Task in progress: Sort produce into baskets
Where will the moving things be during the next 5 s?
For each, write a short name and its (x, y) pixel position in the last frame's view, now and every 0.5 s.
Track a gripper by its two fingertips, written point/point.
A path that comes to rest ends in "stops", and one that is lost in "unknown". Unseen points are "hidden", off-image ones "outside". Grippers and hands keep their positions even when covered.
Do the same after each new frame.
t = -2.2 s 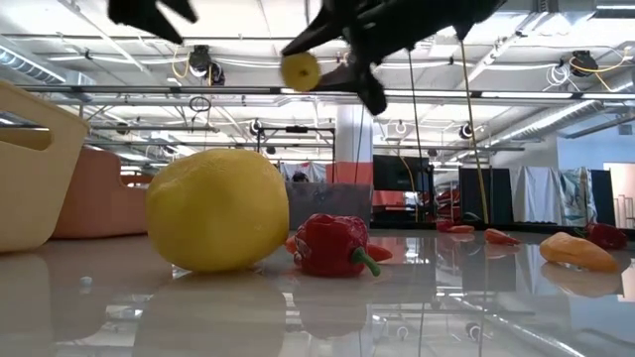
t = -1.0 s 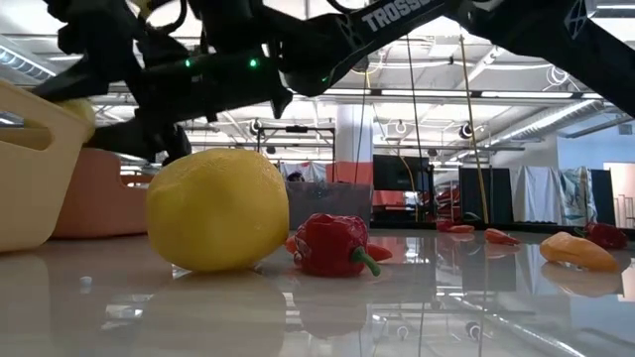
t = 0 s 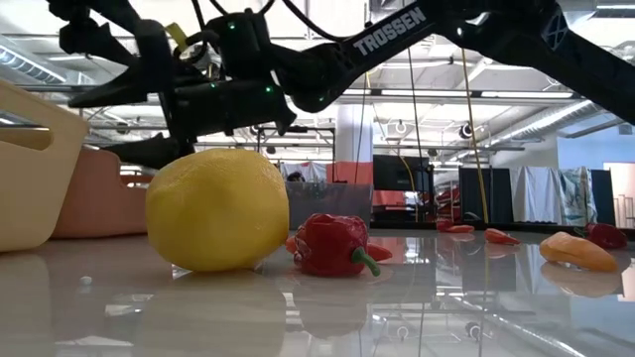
yellow lemon: (217, 210) (217, 210) (217, 210) (217, 210) (217, 210) (217, 210) (217, 210) (211, 211) (216, 193) (193, 59) (117, 97)
robot's left gripper: (142, 68)/(153, 42) (150, 64)/(160, 34) (191, 62)/(198, 13) (252, 53)/outside (263, 70)/outside (222, 177)/(298, 126) (208, 222)/(274, 199) (204, 235)/(251, 225) (213, 217)/(247, 205) (189, 78)/(206, 67) (101, 113)/(115, 111)
robot's right gripper: (73, 100)/(95, 147) (140, 71)/(162, 115) (306, 74)/(320, 100) (448, 26)/(430, 61) outside/(515, 3) outside outside outside outside outside outside/(422, 5)

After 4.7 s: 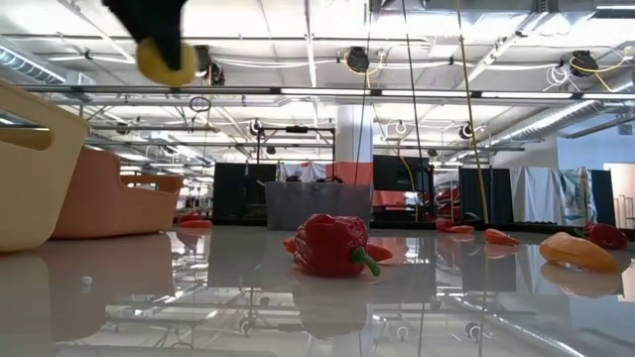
yellow lemon: (166, 60) (85, 122) hidden hidden hidden hidden hidden hidden hidden hidden hidden
small orange pepper: hidden hidden hidden hidden hidden hidden hidden (306, 234) (301, 234) (318, 197) (325, 160)
long red pepper: (339, 249) (339, 249) (339, 249) (339, 249) (339, 249) (339, 249) (339, 249) (339, 249) (339, 249) (366, 251) (382, 252)
robot's left gripper: (160, 72)/(173, 71) (78, 134)/(94, 131) (78, 139)/(95, 138) (208, 107)/(199, 83) (295, 180)/(297, 176) (327, 202)/(324, 205) (319, 226)/(317, 226) (311, 229)/(309, 229) (304, 231)/(304, 231) (313, 205)/(314, 205) (323, 148)/(324, 148)
robot's right gripper: outside/(424, 2) outside/(407, 16) (364, 31)/(368, 47) (399, 30)/(407, 47) outside/(470, 0) (548, 62)/(549, 75) (540, 82)/(543, 106) (526, 78)/(532, 106) (519, 78)/(528, 108) stops

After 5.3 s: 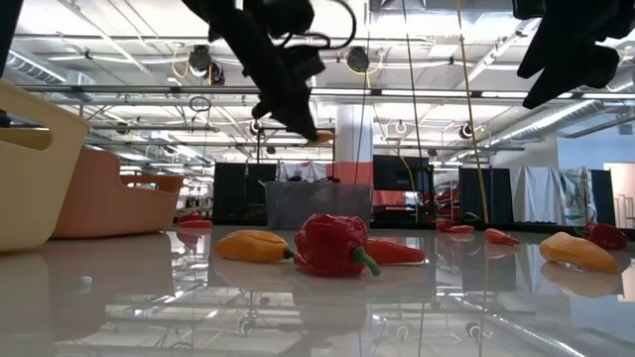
small orange pepper: (320, 138) (304, 153) hidden hidden hidden hidden hidden hidden hidden hidden hidden
small red pepper: (195, 224) (195, 224) (195, 224) (195, 224) (195, 224) (195, 224) (195, 224) (195, 224) (192, 224) (193, 217) (195, 210)
robot's left gripper: (314, 139)/(314, 139) (298, 152)/(299, 152) (289, 158)/(300, 155) (267, 145)/(278, 140) (201, 166)/(212, 166) (187, 186)/(196, 188) (206, 193)/(210, 195) (198, 213)/(199, 219) (197, 221)/(196, 226) (194, 228)/(193, 231) (207, 207)/(207, 207)
robot's right gripper: (520, 80)/(526, 108) (518, 78)/(524, 106) (517, 76)/(523, 105) (507, 75)/(516, 105) (492, 74)/(505, 104) (489, 75)/(501, 103) (479, 82)/(493, 107) (471, 75)/(487, 104) (471, 74)/(487, 103) (468, 69)/(484, 100) (467, 70)/(483, 101)

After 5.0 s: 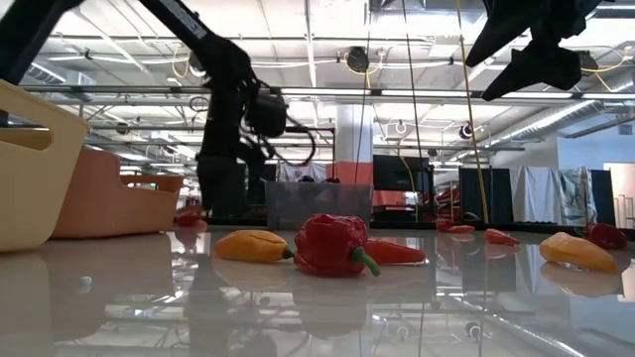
small red pepper: (195, 210) (260, 176) (302, 162) (305, 172) hidden hidden hidden hidden hidden hidden hidden
robot's left gripper: (207, 207)/(207, 207) (266, 164)/(267, 164) (311, 156)/(312, 156) (308, 166)/(313, 164) (313, 138)/(322, 132) (348, 78)/(355, 65) (302, 35)/(301, 20) (268, 60)/(264, 47) (297, 34)/(297, 19) (245, 63)/(245, 49) (244, 59)/(245, 39)
robot's right gripper: (467, 70)/(483, 101) (456, 95)/(473, 124) (452, 108)/(470, 129) (466, 103)/(481, 122) (484, 103)/(502, 128) outside/(546, 70) outside outside outside outside (387, 119)/(388, 120)

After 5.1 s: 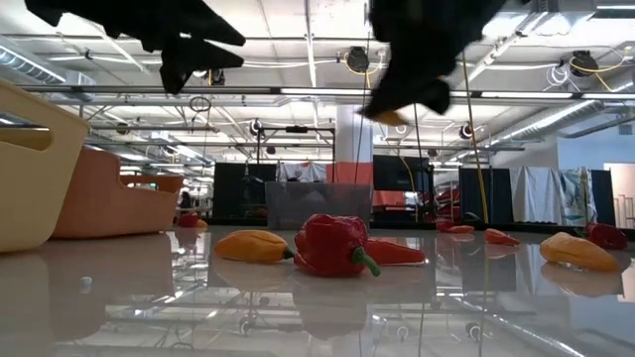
small orange pepper: (387, 116) (356, 133) (355, 143) hidden hidden hidden hidden hidden hidden hidden hidden
small red pepper: (460, 229) (460, 229) (460, 229) (460, 229) (460, 229) (460, 229) (460, 229) (460, 229) (460, 229) (461, 227) (457, 203)
robot's left gripper: (244, 60)/(244, 41) (243, 67)/(246, 45) (242, 74)/(250, 55) (245, 64)/(253, 47) (243, 66)/(252, 49) (248, 85)/(256, 70) (252, 85)/(260, 69) stops
robot's right gripper: (366, 118)/(367, 119) (343, 133)/(343, 133) (342, 147)/(344, 148) (341, 161)/(346, 162) (372, 157)/(380, 159) (452, 186)/(460, 186) (479, 200)/(469, 197) (480, 224)/(467, 220) (481, 237)/(471, 234) (472, 233)/(472, 232) (494, 207)/(494, 207)

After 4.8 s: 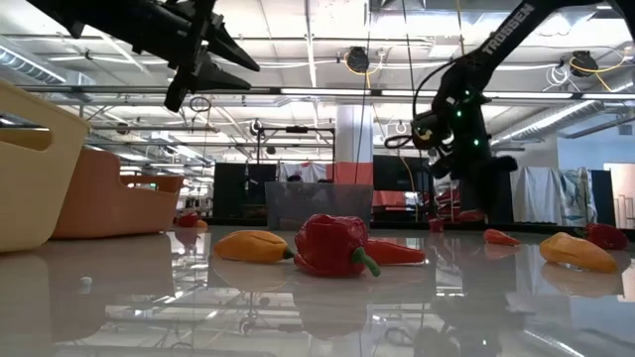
small red pepper: (472, 215) (426, 179) (370, 148) (334, 130) hidden hidden hidden hidden hidden hidden hidden
robot's left gripper: (253, 85)/(260, 69) (243, 106)/(251, 92) (235, 117)/(240, 103) (230, 115)/(233, 100) (221, 112)/(222, 96) (221, 97)/(216, 77) (254, 94)/(246, 70) (390, 125)/(398, 98) (405, 217)/(419, 206) (402, 227)/(417, 221) (397, 260)/(408, 258)
robot's right gripper: (491, 216)/(491, 216) (452, 185)/(452, 185) (363, 155)/(363, 155) (331, 149)/(333, 150) (329, 147)/(339, 153) (335, 104)/(343, 118) (404, 10)/(401, 39) outside outside outside outside

